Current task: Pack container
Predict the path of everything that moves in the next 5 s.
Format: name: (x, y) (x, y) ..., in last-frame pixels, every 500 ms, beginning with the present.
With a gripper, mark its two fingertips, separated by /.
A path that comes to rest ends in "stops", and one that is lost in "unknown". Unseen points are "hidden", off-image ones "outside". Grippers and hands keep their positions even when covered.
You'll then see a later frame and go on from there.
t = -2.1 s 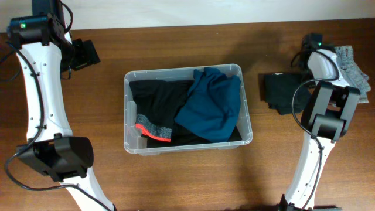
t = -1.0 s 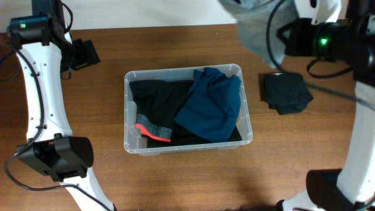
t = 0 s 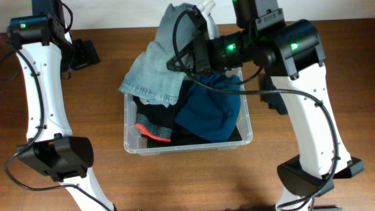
folded light blue jeans: (165, 62) (142, 73) (133, 93) (131, 96) (132, 97) (148, 99) (162, 100) (161, 103) (161, 104) (165, 108) (163, 113)
black garment with grey and red waistband: (161, 110) (161, 110) (161, 110) (161, 110) (161, 110) (161, 110) (161, 110) (161, 110) (161, 110) (161, 110) (155, 116)
robot's right gripper: (166, 65)/(167, 65) (146, 75)/(147, 75) (136, 92)/(137, 92) (133, 92)/(135, 91) (134, 94)/(136, 94) (163, 90)/(167, 90) (191, 82)/(216, 78) (185, 65)/(197, 62) (170, 78)/(170, 78) (178, 94)/(178, 94) (177, 98)/(177, 98)

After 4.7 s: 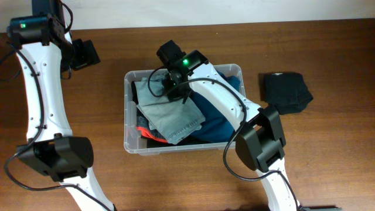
folded light blue jeans: (168, 110) (161, 115) (154, 118) (154, 119) (153, 119) (149, 118) stops
clear plastic bin: (187, 110) (179, 115) (173, 117) (173, 117) (172, 117) (169, 115) stops
dark teal garment: (212, 107) (204, 109) (199, 110) (199, 110) (198, 109) (195, 109) stops
black garment with grey and red waistband: (161, 111) (153, 118) (147, 122) (147, 122) (146, 121) (144, 119) stops
robot's right gripper: (180, 96)/(180, 96) (173, 101)/(173, 101) (172, 92)/(172, 92) (174, 94)/(175, 94) (172, 133)/(172, 133) (160, 131)/(161, 131) (143, 105)/(143, 105) (131, 88)/(131, 88) (135, 97)/(135, 97) (145, 85)/(145, 85) (144, 85)/(144, 85)

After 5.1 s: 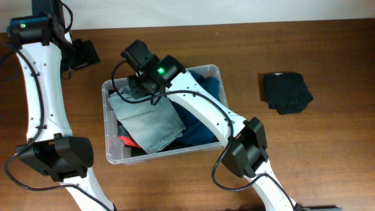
robot's right gripper: (143, 89)/(143, 89) (147, 96)/(147, 96) (134, 86)/(134, 86) (127, 106)/(127, 106) (130, 108)/(130, 108) (148, 87)/(148, 87) (147, 89)/(147, 89) (153, 95)/(153, 95) (145, 80)/(145, 79) (134, 92)/(134, 92) (135, 97)/(135, 97)

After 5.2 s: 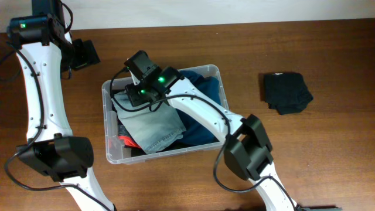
robot's right gripper: (138, 95)/(138, 95) (187, 59)/(197, 58) (301, 63)/(332, 81) (331, 77)/(349, 103) (320, 87)/(328, 110) (311, 92)/(319, 114) (300, 89)/(310, 110) (301, 95)/(311, 117) (299, 93)/(309, 113) (297, 90)/(306, 110) (292, 85)/(301, 104)

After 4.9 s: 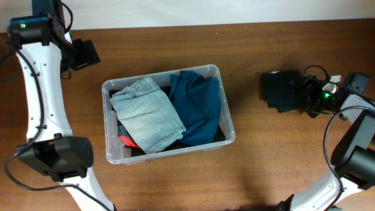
folded black garment with white logo: (284, 91) (280, 87) (275, 86) (270, 85) (260, 74) (216, 68) (168, 101) (166, 99) (160, 101) (159, 102) (162, 103)
robot's right gripper: (293, 85)/(302, 104) (293, 89)/(298, 100) (293, 95)/(294, 97) (285, 91)/(285, 91) (296, 59)/(296, 59) (238, 57)/(238, 57) (169, 96)/(169, 96) (171, 88)/(171, 88) (165, 94)/(165, 94) (162, 94)/(162, 94) (168, 90)/(175, 97)

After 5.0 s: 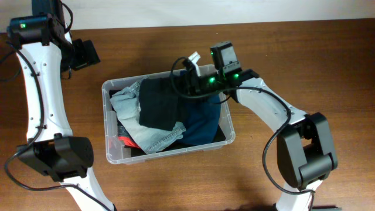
robot's right gripper: (168, 90)/(175, 97) (173, 90)/(190, 97) (174, 75)/(185, 74) (154, 102)/(154, 102) (163, 103)/(164, 103) (164, 103)/(164, 103) (150, 80)/(150, 80) (158, 87)/(158, 87) (160, 88)/(160, 88) (158, 91)/(158, 91) (158, 107)/(158, 107)

